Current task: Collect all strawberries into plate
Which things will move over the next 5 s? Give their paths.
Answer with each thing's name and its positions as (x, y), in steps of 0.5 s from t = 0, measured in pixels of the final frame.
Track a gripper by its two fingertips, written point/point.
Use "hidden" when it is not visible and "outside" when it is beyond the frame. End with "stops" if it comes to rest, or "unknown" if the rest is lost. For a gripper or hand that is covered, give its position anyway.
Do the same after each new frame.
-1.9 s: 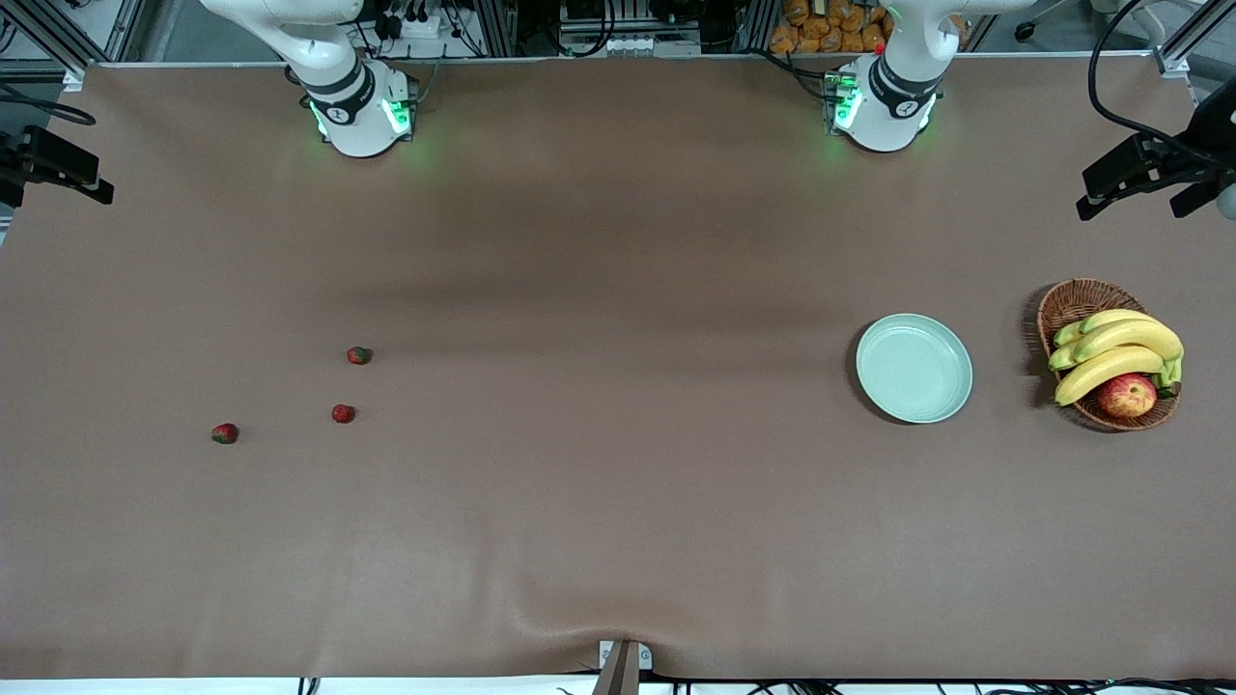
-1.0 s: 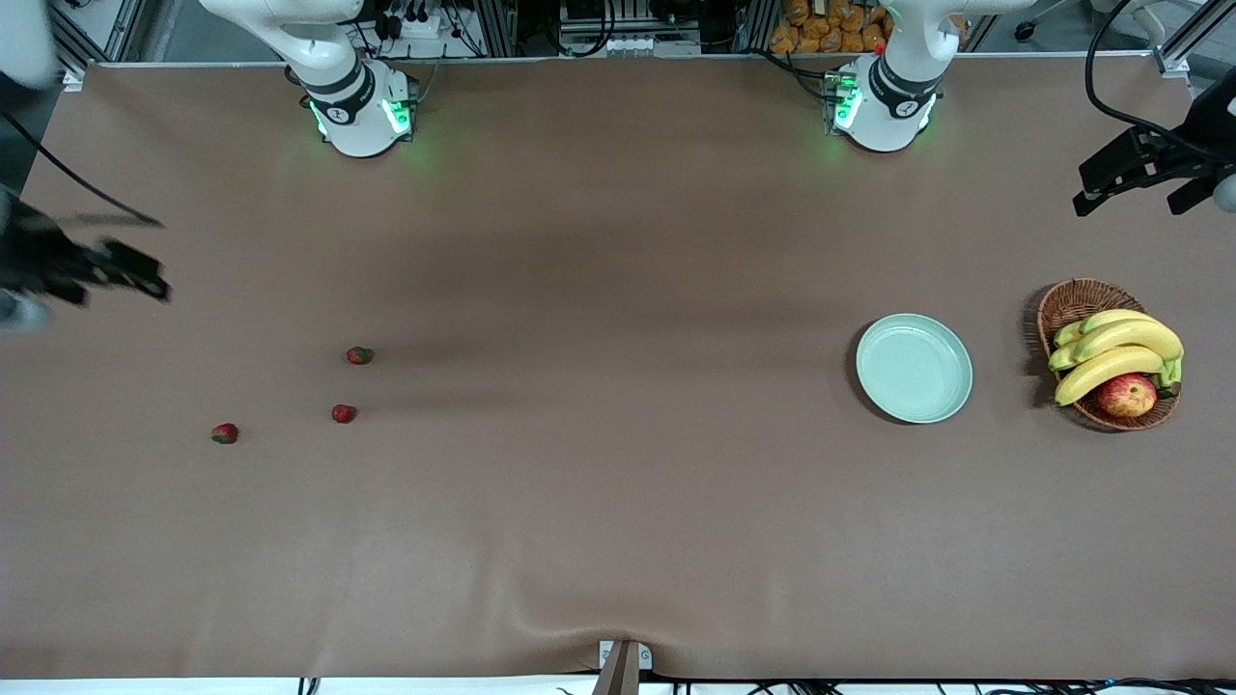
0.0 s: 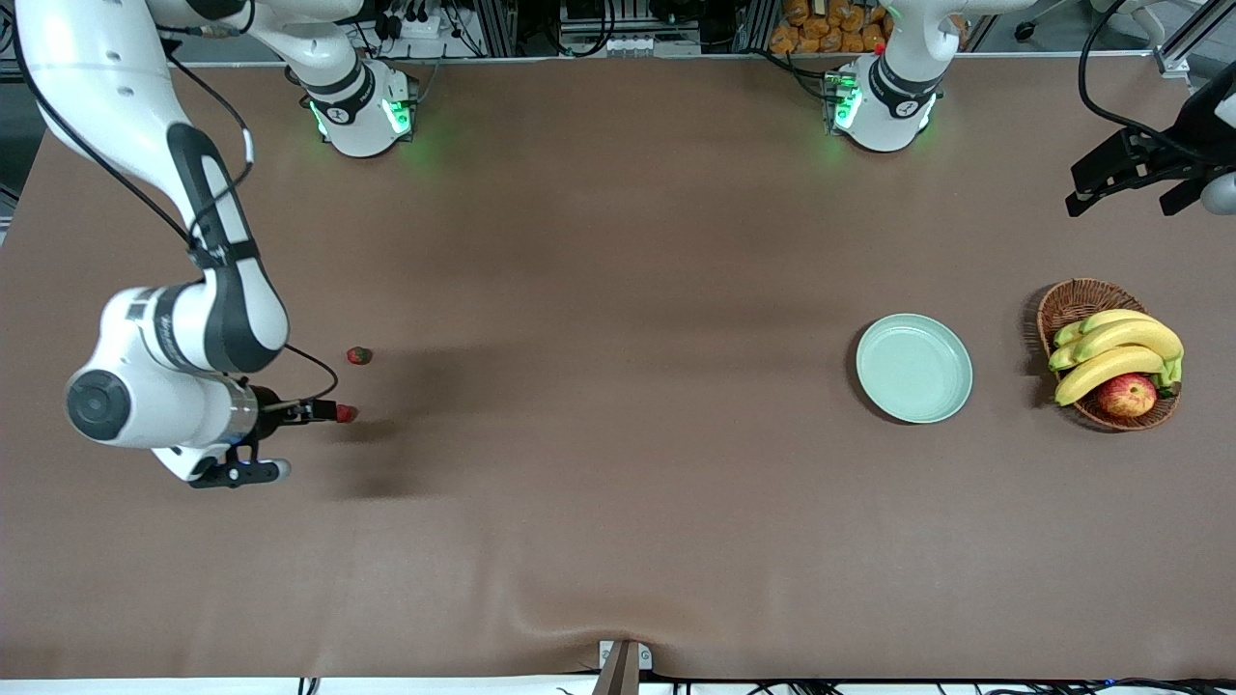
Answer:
red strawberry: (344, 413) (344, 413) hidden hidden hidden (595, 371) hidden hidden (637, 376) hidden hidden
robot's left gripper: (1071, 211)/(1158, 208) (1048, 225)/(1132, 223) (1022, 255)/(1100, 254) (952, 295)/(1024, 293) (882, 344)/(946, 342) (835, 363)/(892, 358) (778, 369)/(830, 359) (728, 378)/(777, 362) (632, 381)/(675, 356) (620, 384)/(661, 358) (622, 377)/(651, 358)
robot's right gripper: (283, 419)/(333, 414) (310, 425)/(355, 421) (326, 412)/(361, 409) (341, 419)/(357, 417) (506, 397)/(521, 398) (613, 355)/(628, 354) (611, 351)/(637, 350) (563, 378)/(608, 379) (377, 387)/(426, 391) (269, 386)/(320, 380) (313, 378)/(358, 374)

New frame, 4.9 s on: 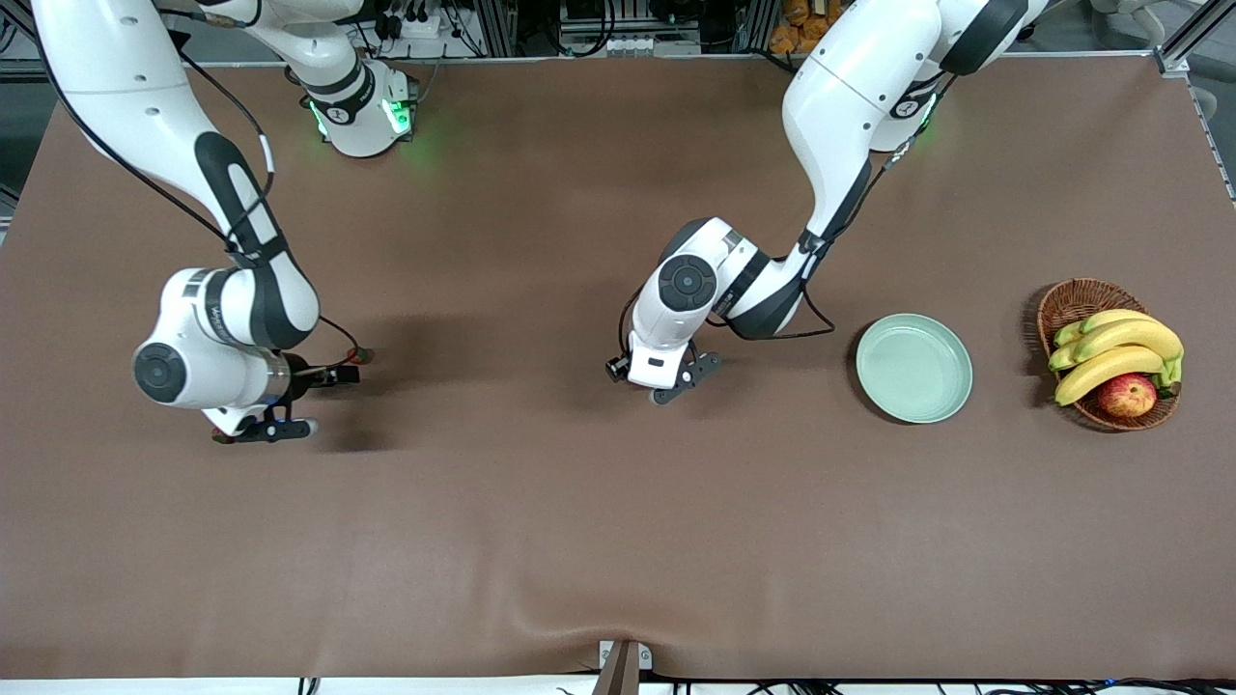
red strawberry: (359, 355) hidden hidden hidden hidden hidden hidden hidden (581, 365) stops
robot's left gripper: (620, 376)/(650, 356) (627, 382)/(653, 364) (630, 382)/(646, 371) (651, 396)/(666, 384) (825, 363)/(844, 353) (907, 361)/(927, 355) (906, 376)/(944, 371) (875, 377)/(929, 371) (774, 376)/(826, 360) (672, 391)/(719, 368) (622, 395)/(667, 372)
robot's right gripper: (308, 381)/(354, 377) (323, 367)/(365, 363) (346, 361)/(382, 358) (347, 358)/(379, 355) (350, 357)/(367, 355) (347, 377)/(364, 375) (512, 356)/(530, 358) (583, 355)/(600, 356) (557, 367)/(592, 371) (406, 386)/(453, 397) (247, 406)/(298, 403)

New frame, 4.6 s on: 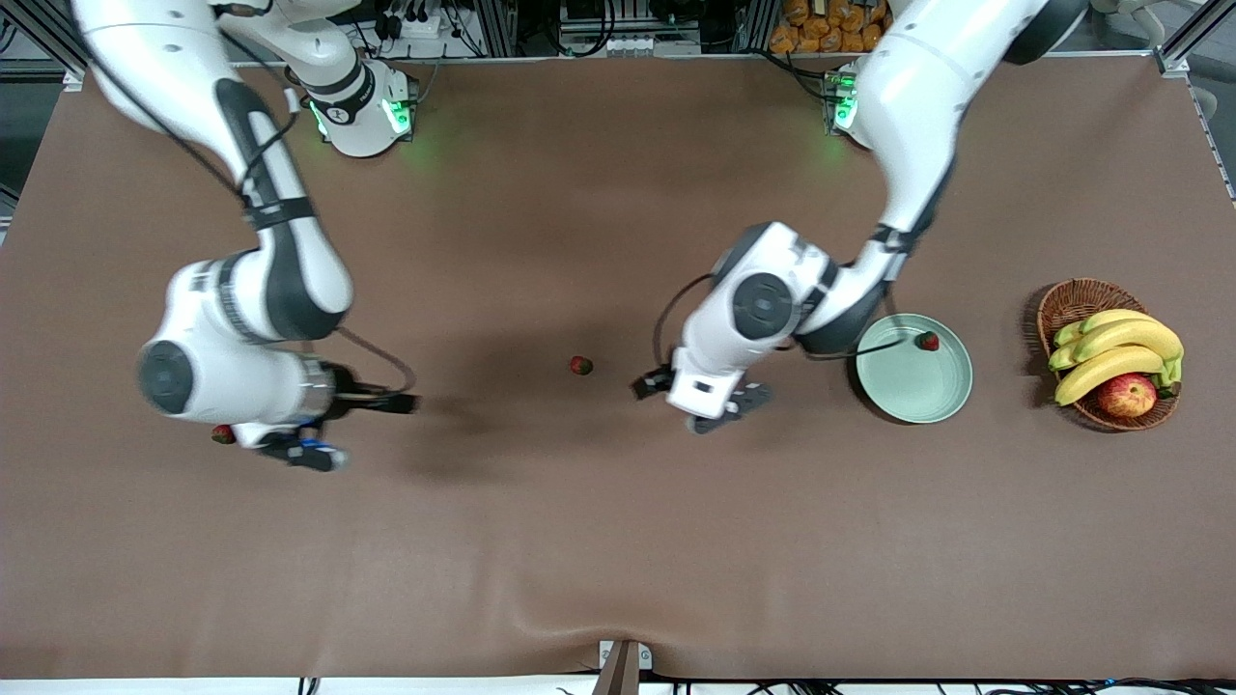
robot's left gripper: (646, 393)/(693, 370) (622, 395)/(667, 372) (622, 395)/(667, 372) (623, 394)/(666, 372) (614, 394)/(657, 372) (630, 429)/(673, 406) (633, 422)/(677, 400) (573, 380)/(615, 364) (562, 367)/(598, 355) (568, 374)/(596, 365) (572, 384)/(588, 379)
robot's right gripper: (363, 391)/(411, 402) (225, 413)/(277, 407) (184, 444)/(237, 429) (190, 441)/(241, 425) (200, 443)/(242, 428) (204, 440)/(238, 429) (208, 439)/(235, 429) (214, 438)/(231, 431) (218, 452)/(236, 446) (274, 457)/(291, 451) (332, 446)/(348, 442)

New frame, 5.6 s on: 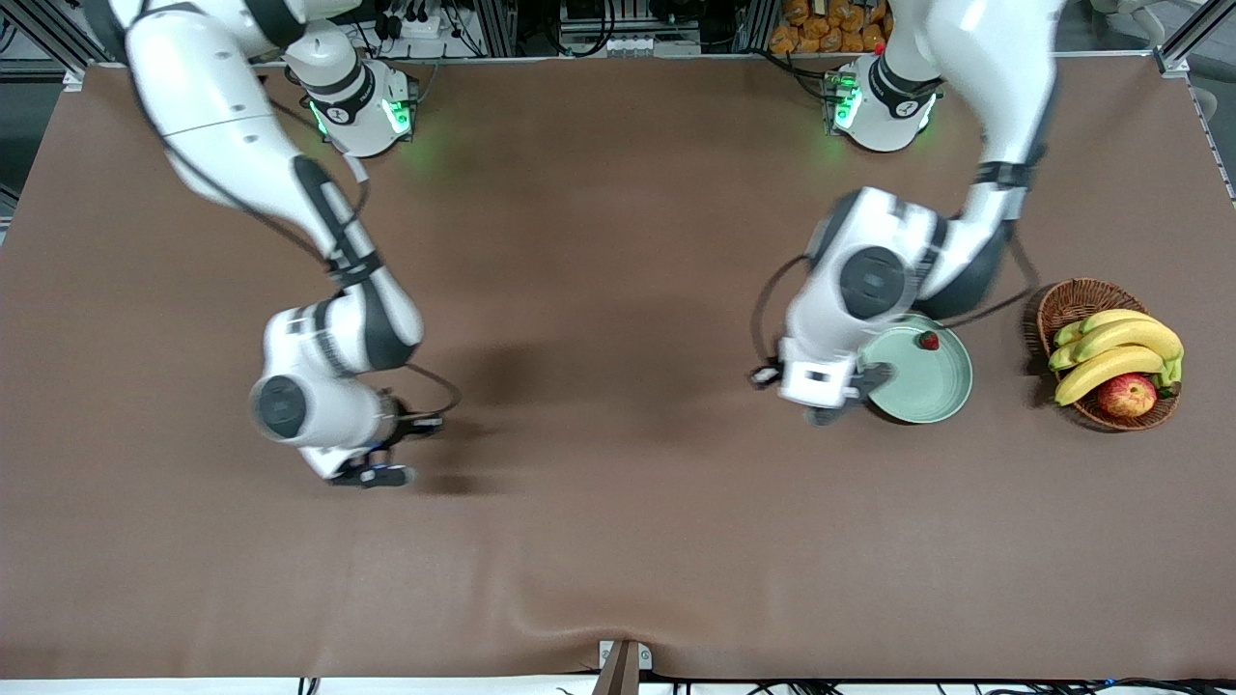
robot's left gripper: (773, 380)/(789, 369) (871, 372)/(887, 362) (902, 373)/(921, 364) (895, 387)/(947, 368) (807, 378)/(861, 356) (691, 369)/(740, 344) (622, 357)/(666, 334) (613, 358)/(648, 342) (620, 357)/(649, 343) (625, 347)/(642, 339) (638, 370)/(655, 361)
robot's right gripper: (423, 425)/(440, 425) (557, 366)/(573, 368) (621, 336)/(637, 337) (629, 344)/(645, 346) (583, 362)/(626, 370) (434, 343)/(488, 350) (271, 282)/(333, 291) (85, 241)/(162, 246) outside/(45, 209) outside/(61, 195) outside/(71, 206)

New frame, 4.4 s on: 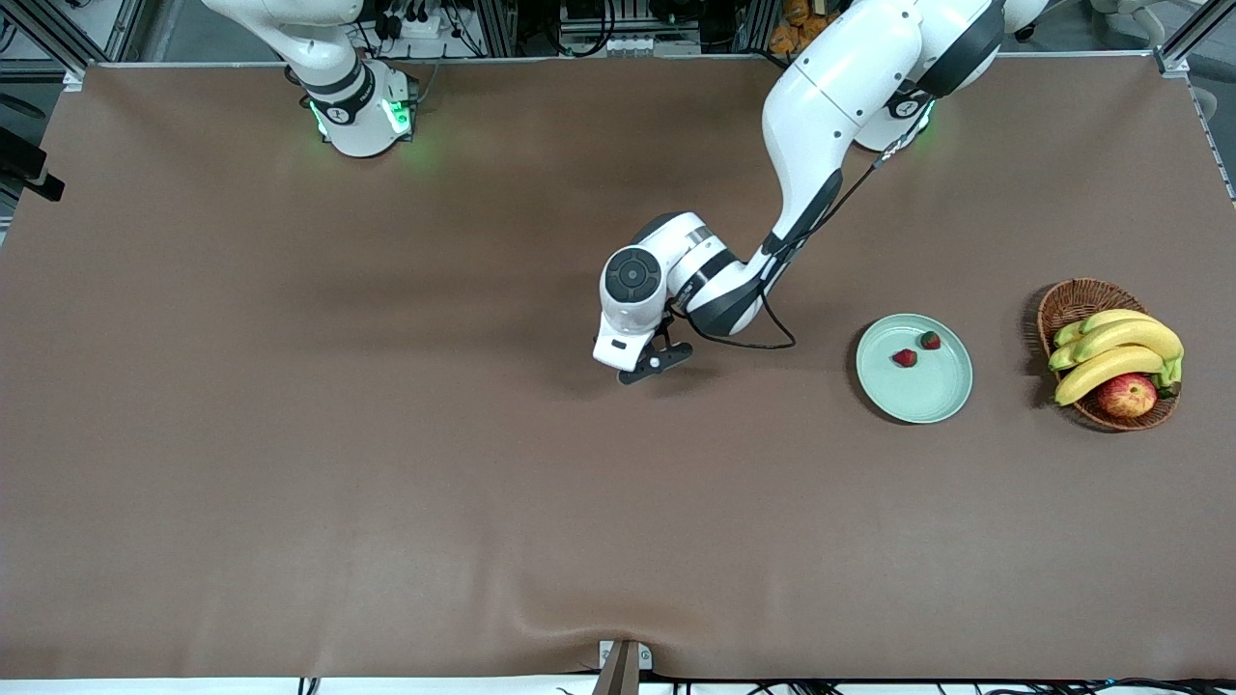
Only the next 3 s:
robot's left gripper: (623, 347)/(643, 338) (634, 365)/(650, 357) (748, 393)/(766, 382) (870, 387)/(889, 378) (895, 375)/(929, 366) (915, 379)/(977, 359) (945, 320)/(1015, 295)
robot's right gripper: outside/(61, 194) outside/(68, 199) (14, 254)/(94, 258) (45, 263)/(124, 265) (49, 265)/(131, 264) stops

